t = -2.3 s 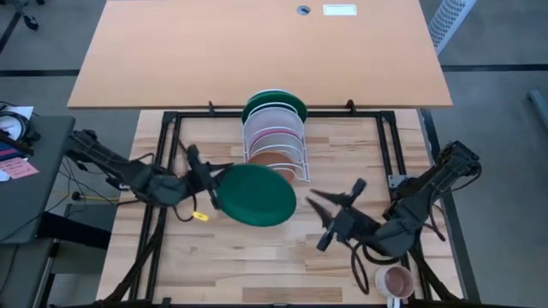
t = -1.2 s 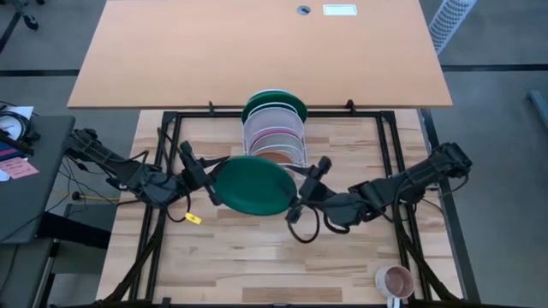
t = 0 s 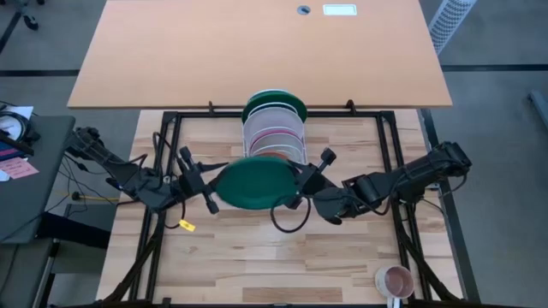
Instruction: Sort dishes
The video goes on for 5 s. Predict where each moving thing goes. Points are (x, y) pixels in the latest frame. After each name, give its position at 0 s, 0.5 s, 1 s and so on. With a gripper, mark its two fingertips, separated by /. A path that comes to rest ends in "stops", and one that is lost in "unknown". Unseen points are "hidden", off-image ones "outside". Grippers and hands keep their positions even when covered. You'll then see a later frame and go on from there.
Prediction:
dark green plate: (257, 182) (277, 178) (305, 168) (341, 121) (363, 143) (388, 179) (375, 240) (380, 243) (384, 246) (387, 248) (384, 244)
robot's left gripper: (228, 161)/(231, 166) (223, 157)/(228, 166) stops
robot's right gripper: (288, 161)/(288, 161) (313, 164)/(313, 164) (343, 185)/(343, 185) (389, 98)/(390, 98) (377, 107)/(377, 107) (389, 135)/(389, 135) (364, 194)/(364, 194) (383, 198)/(383, 198) (385, 211)/(385, 211) (384, 206)/(384, 205) (384, 197)/(384, 196)

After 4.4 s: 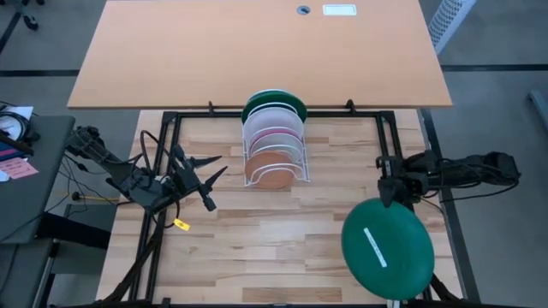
dark green plate: (388, 249) (385, 245) (354, 186) (321, 136) (311, 129) (311, 129) (311, 129) (310, 130) (308, 131) stops
robot's left gripper: (222, 156)/(227, 165) (222, 156)/(227, 165) (222, 156)/(227, 165) (222, 156)/(227, 165) (222, 156)/(227, 165) (222, 157)/(227, 166) (222, 157)/(227, 166) (222, 157)/(227, 166) (222, 155)/(228, 164) (223, 146)/(229, 154) (236, 150)/(240, 159)
robot's right gripper: (385, 206)/(385, 205) (382, 202)/(382, 202) (360, 138)/(360, 138) (352, 119)/(352, 119) (351, 122)/(351, 122) stops

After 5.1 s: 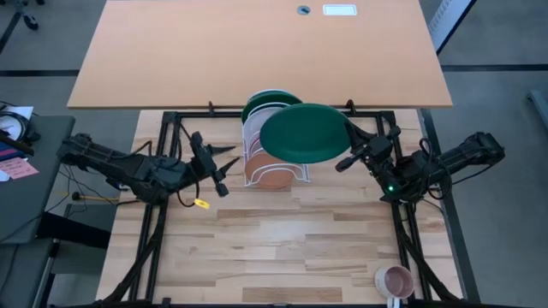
dark green plate: (306, 133) (288, 138) (282, 137) (280, 139) (278, 141) (276, 142) (274, 139) (269, 120) (270, 101) (275, 93) (276, 90)
robot's left gripper: (236, 146)/(241, 155) (231, 129)/(241, 145) (222, 129)/(234, 145) (222, 148)/(232, 166) (233, 143)/(243, 160) (238, 137)/(247, 147) (239, 138)/(240, 138) (231, 115)/(231, 115) (235, 95)/(235, 95) (242, 85)/(242, 85) (245, 84)/(245, 84)
robot's right gripper: (347, 123)/(348, 123) (327, 124)/(328, 123) (319, 127)/(320, 126) (320, 128)/(320, 128) (318, 127)/(318, 127) (317, 128)/(317, 128) (313, 131)/(314, 130) (317, 134)/(323, 129) (328, 133)/(335, 128) stops

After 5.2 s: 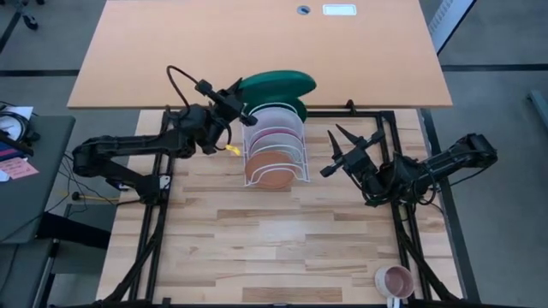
dark green plate: (277, 89) (277, 91) (275, 98) (272, 102) (271, 104) (270, 111) (269, 114) stops
robot's left gripper: (243, 79)/(243, 79) (245, 81)/(245, 81) (246, 87)/(246, 87) (244, 88)/(244, 88) (242, 89)/(242, 89) (242, 97)/(243, 98) (244, 100)/(246, 103) (251, 108)/(253, 111) (252, 107)/(254, 110) (236, 101)/(244, 110) (224, 117)/(229, 127)

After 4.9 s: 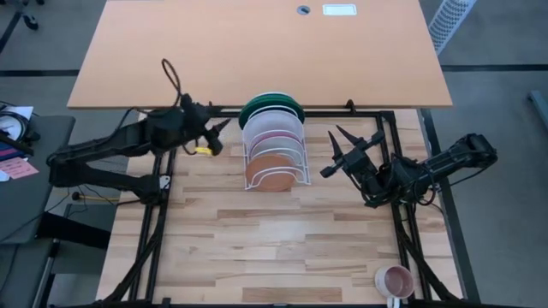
robot's left gripper: (224, 109)/(231, 119) (224, 162)/(226, 172) (234, 165)/(238, 174) (245, 174)/(248, 183) (249, 175)/(251, 185) (242, 168)/(244, 178) (229, 162)/(232, 172) (244, 171)/(246, 177) (252, 174)/(252, 175) (240, 168)/(240, 168) (234, 136)/(234, 136)

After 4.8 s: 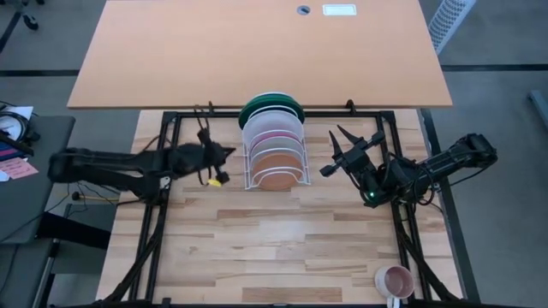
robot's left gripper: (236, 149)/(236, 149) (239, 136)/(239, 136) (245, 135)/(245, 135) (250, 133)/(250, 133) (246, 134)/(246, 134) (242, 134)/(242, 134) (240, 130)/(240, 130) (246, 127)/(246, 127) (231, 124)/(231, 124) (209, 125)/(209, 125) (233, 158)/(233, 158)
robot's right gripper: (330, 131)/(337, 126) (330, 132)/(337, 127) (330, 132)/(337, 127) (330, 132)/(337, 127) (330, 132)/(337, 127) (330, 132)/(337, 127) (330, 132)/(337, 127) (330, 132)/(337, 127) (330, 136)/(337, 130) (356, 161)/(358, 159) (354, 174)/(354, 174)

